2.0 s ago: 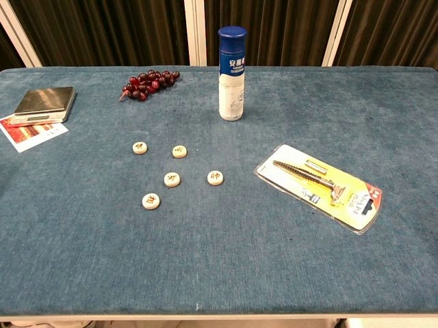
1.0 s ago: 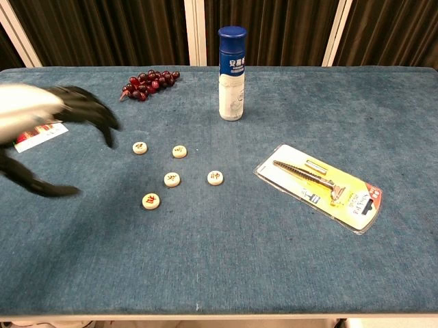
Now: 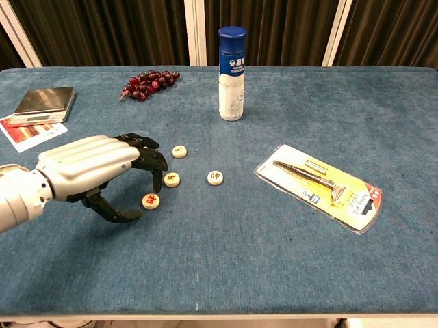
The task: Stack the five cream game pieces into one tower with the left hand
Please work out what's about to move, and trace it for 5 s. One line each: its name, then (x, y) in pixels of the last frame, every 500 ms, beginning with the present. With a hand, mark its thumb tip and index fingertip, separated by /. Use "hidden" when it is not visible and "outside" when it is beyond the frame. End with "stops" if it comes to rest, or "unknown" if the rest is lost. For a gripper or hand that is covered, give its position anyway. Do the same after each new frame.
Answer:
cream game piece with red character: (151, 201) (151, 201) (154, 192) (162, 169) (170, 174) (167, 174) stops
white robot hand with black fingers: (141, 214)/(157, 191) (142, 211)/(155, 191) (151, 200)/(157, 183) (157, 176)/(165, 161) (165, 180)/(172, 165) (163, 182)/(170, 167) (165, 182)/(170, 167) (164, 183)/(172, 167) (171, 173)/(181, 154) (188, 145)/(198, 124) (183, 155)/(188, 140)

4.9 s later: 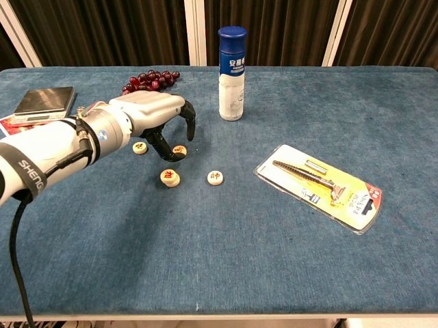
cream game piece with dark character: (179, 152) (180, 152) (180, 144) (166, 163) (171, 168) (171, 169) (170, 172) stops
white robot hand with black fingers: (184, 155)/(190, 139) (178, 156)/(183, 144) (177, 150)/(181, 137) (162, 170)/(168, 156) (168, 175)/(172, 161) (168, 176)/(173, 161) (167, 178)/(172, 163) (164, 177)/(169, 163) (164, 181)/(170, 165) (188, 172)/(201, 149) (215, 184)/(223, 165)

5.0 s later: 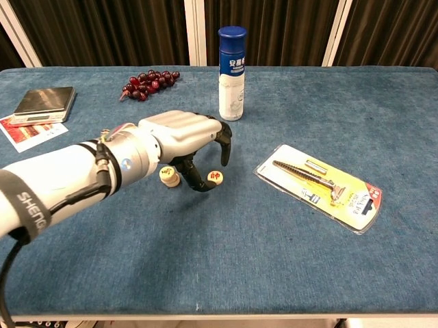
cream game piece with red character: (215, 178) (215, 178) (213, 169) (193, 149) (172, 162) (167, 166) stops
white robot hand with black fingers: (215, 184)/(224, 165) (213, 184)/(218, 170) (211, 176)/(215, 162) (191, 158)/(195, 141) (170, 170)/(174, 153) (165, 174)/(169, 158) (164, 175)/(168, 159) (163, 176)/(169, 160) (151, 147)/(156, 128) (142, 150)/(147, 132) (139, 154)/(143, 140)

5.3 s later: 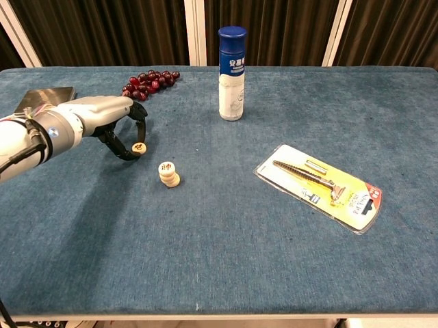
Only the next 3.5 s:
cream game piece with dark character: (139, 148) (141, 145) (158, 152) (169, 161) (167, 161) (165, 162) stops
white robot hand with black fingers: (138, 154)/(140, 142) (141, 152)/(143, 139) (157, 159)/(162, 143) (167, 169)/(172, 153) (166, 169)/(170, 154) (165, 170)/(168, 155) (162, 169)/(167, 153) (156, 163)/(165, 144)

